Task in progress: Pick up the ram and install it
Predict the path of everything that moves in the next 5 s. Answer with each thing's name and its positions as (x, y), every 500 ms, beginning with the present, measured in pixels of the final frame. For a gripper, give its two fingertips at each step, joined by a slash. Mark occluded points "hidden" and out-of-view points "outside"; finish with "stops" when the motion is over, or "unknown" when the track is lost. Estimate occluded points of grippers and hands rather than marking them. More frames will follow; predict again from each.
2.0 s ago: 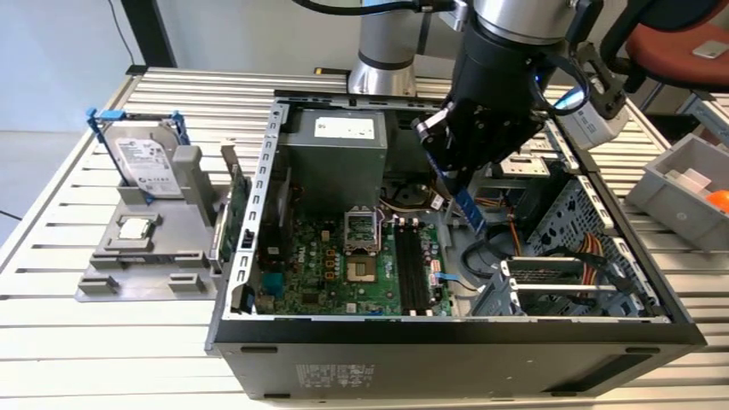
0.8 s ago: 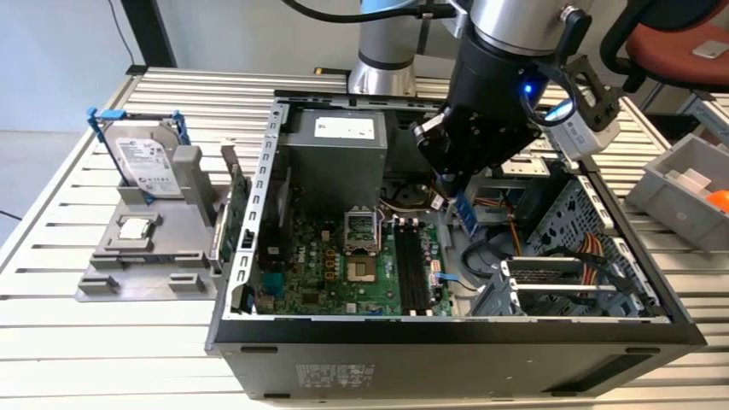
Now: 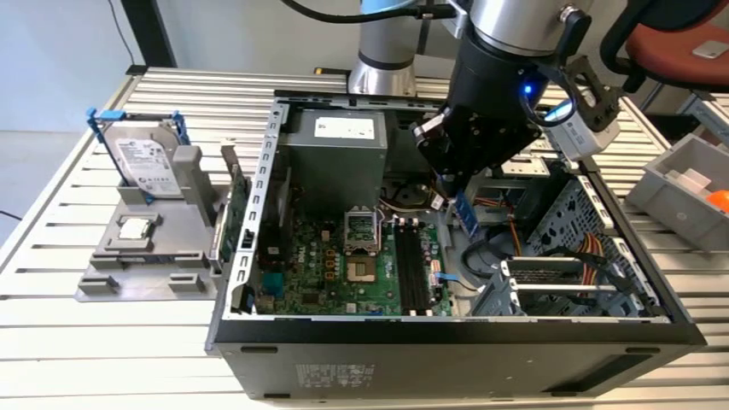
RAM stick: (450, 191) (450, 191) (450, 191) (450, 191) (450, 192) (449, 195) (446, 199) (444, 204) (441, 210) stops
gripper: (452, 191)/(452, 191) (452, 191)/(452, 191) (452, 191)/(452, 191) (452, 191)/(452, 191) (451, 192)/(451, 192) (451, 194)/(451, 194) (450, 196)/(450, 196) (448, 204)/(448, 204) (446, 209)/(446, 209) stops

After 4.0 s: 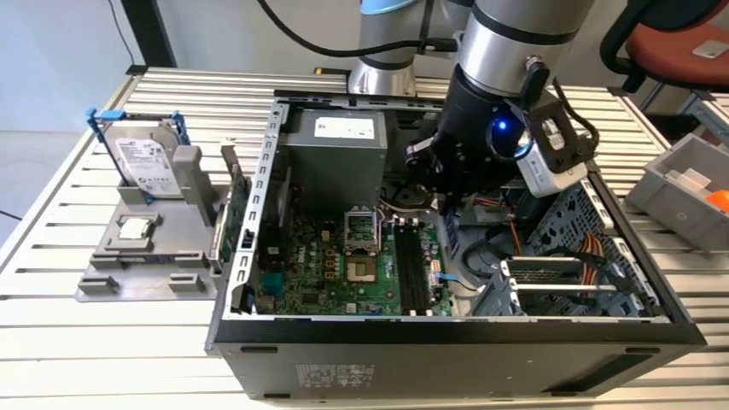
RAM stick: (441, 210) (440, 212) (439, 215) (437, 218) (436, 222) (434, 226) (433, 230) (432, 234) (431, 238) (430, 241) (429, 245)
gripper: (446, 209)/(446, 209) (445, 213)/(445, 213) (444, 215)/(444, 215) (443, 218)/(443, 218) (441, 223)/(441, 223) (439, 227)/(439, 227) (438, 232)/(438, 232) (436, 236)/(436, 236) (435, 240)/(435, 240) (434, 244)/(434, 244) (432, 247)/(432, 247)

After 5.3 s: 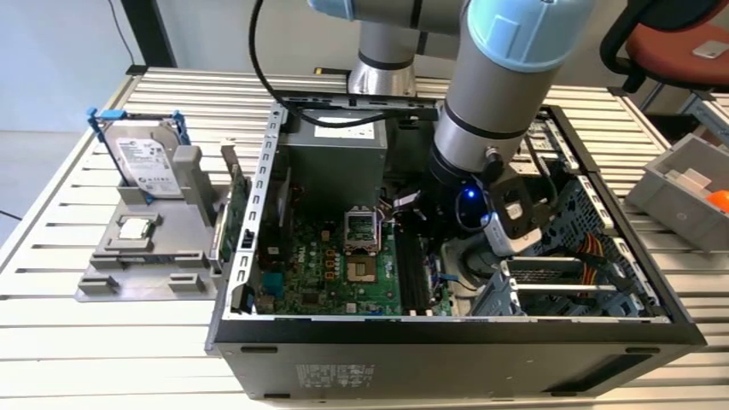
RAM stick: (428, 247) (427, 250) (426, 253) (426, 255) (426, 256) (425, 257) stops

